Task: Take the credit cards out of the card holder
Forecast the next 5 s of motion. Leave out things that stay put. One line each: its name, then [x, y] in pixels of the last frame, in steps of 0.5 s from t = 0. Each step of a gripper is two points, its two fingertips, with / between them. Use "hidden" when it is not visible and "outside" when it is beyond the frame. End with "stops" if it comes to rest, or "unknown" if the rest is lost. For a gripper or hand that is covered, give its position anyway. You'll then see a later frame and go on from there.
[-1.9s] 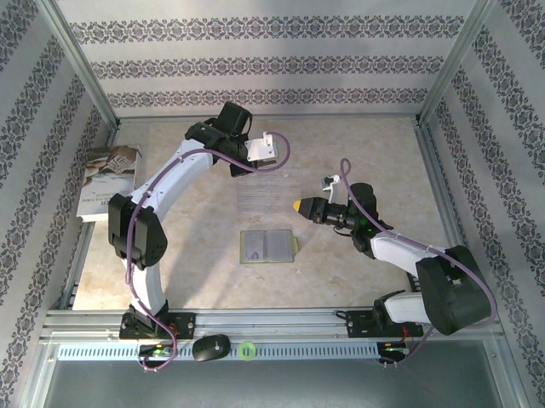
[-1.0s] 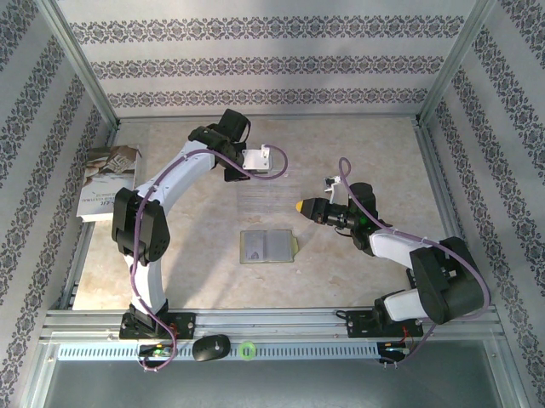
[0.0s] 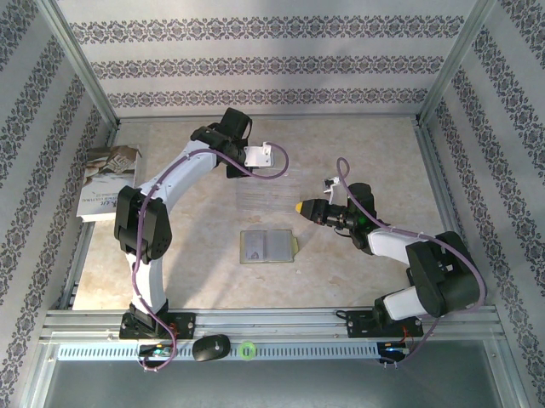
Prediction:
robot's left gripper: [249, 167]/[249, 167] [249, 171]/[249, 171] [249, 161]/[250, 167] [234, 118]/[246, 130] [212, 165]/[228, 169] [205, 198]/[223, 199] [210, 203]/[219, 203] [243, 244]/[244, 244] [248, 246]/[249, 246] stops
robot's right gripper: [296, 207]/[298, 208] [296, 207]/[298, 207] [297, 206]/[299, 207] [285, 216]/[288, 217] [247, 237]/[256, 232] [248, 255]/[256, 247] [254, 248]/[254, 248] [255, 247]/[256, 247] [259, 248]/[259, 248] [278, 238]/[287, 237] [253, 240]/[257, 239]

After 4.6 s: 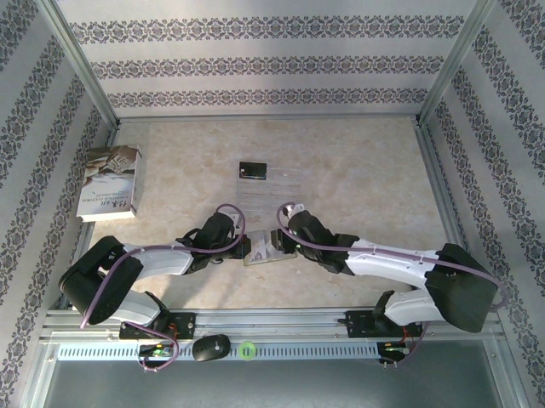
robot's left gripper: [250, 245]/[250, 245] [251, 246]/[251, 246] [280, 245]/[280, 245] [279, 242]/[281, 242] [244, 249]/[250, 250] [244, 241]/[252, 243] [250, 245]/[259, 249] [252, 245]/[256, 247] [251, 245]/[260, 249] [251, 249]/[260, 253] [251, 250]/[256, 252]
robot's right gripper: [273, 234]/[282, 232] [257, 239]/[262, 238] [292, 224]/[297, 223] [289, 228]/[296, 227] [258, 240]/[263, 240] [260, 242]/[267, 241] [267, 239]/[273, 238] [267, 242]/[273, 241] [269, 239]/[275, 239] [274, 240]/[280, 239] [269, 244]/[274, 244]

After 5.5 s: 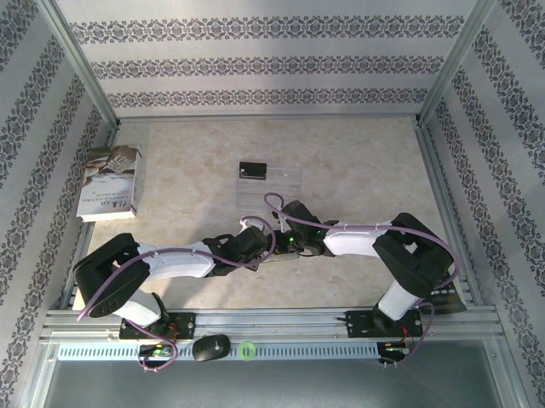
robot's right gripper: [266, 245]/[270, 245] [265, 246]/[268, 246] [266, 246]/[267, 246] [273, 243]/[273, 243] [268, 241]/[269, 241] [272, 241]/[274, 240] [267, 244]/[270, 244] [268, 244]/[271, 244] [265, 244]/[269, 245] [269, 244]/[269, 244] [280, 244]/[280, 244]

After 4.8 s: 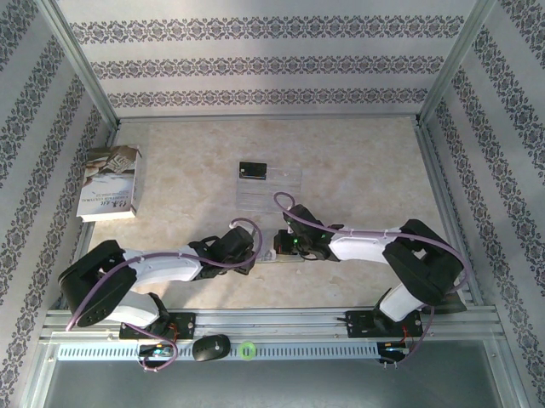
robot's left gripper: [244, 256]/[251, 258] [249, 243]/[258, 246] [254, 245]/[258, 246] [255, 243]/[259, 245] [255, 243]/[259, 244] [250, 245]/[260, 248] [254, 245]/[264, 250] [255, 243]/[266, 248] [257, 247]/[264, 250] stops

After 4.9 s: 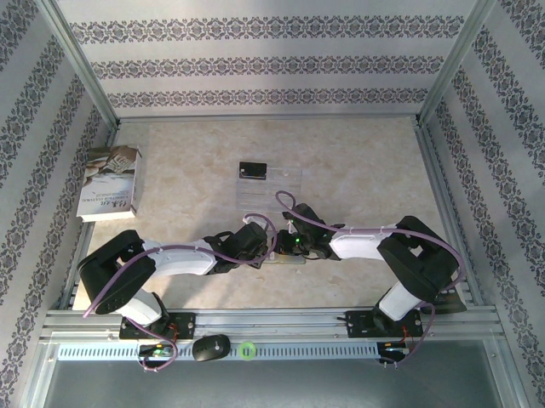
robot's right gripper: [272, 246]/[275, 247] [274, 246]/[274, 246] [283, 245]/[284, 245] [274, 245]/[275, 246] [273, 246]/[275, 247] [270, 246]/[274, 247] [274, 246]/[274, 246] [283, 242]/[285, 242] [275, 244]/[277, 245] [275, 247]/[276, 247] [270, 248]/[274, 248]

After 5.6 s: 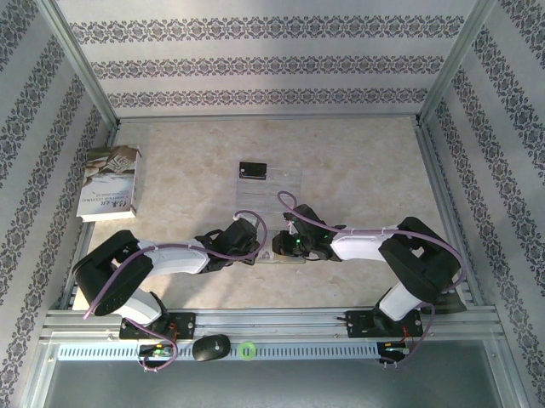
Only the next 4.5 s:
white patterned credit card: [267, 247] [267, 247] [267, 247] [267, 247] [269, 246] [273, 245] [278, 245] [278, 245] [278, 245] [286, 241]
robot's left gripper: [251, 246]/[256, 248] [251, 247]/[256, 248] [251, 247]/[256, 248] [251, 247]/[256, 248] [251, 247]/[255, 248] [248, 248]/[254, 249] [257, 241]/[262, 242] [264, 245]/[268, 247] stops
robot's right gripper: [273, 248]/[275, 248] [271, 247]/[274, 248] [273, 247]/[276, 247] [271, 247]/[273, 248] [275, 247]/[275, 247] [289, 246]/[289, 246] [279, 239]/[285, 239] [282, 241]/[288, 242] [280, 242]/[285, 243] [288, 237]/[288, 237]

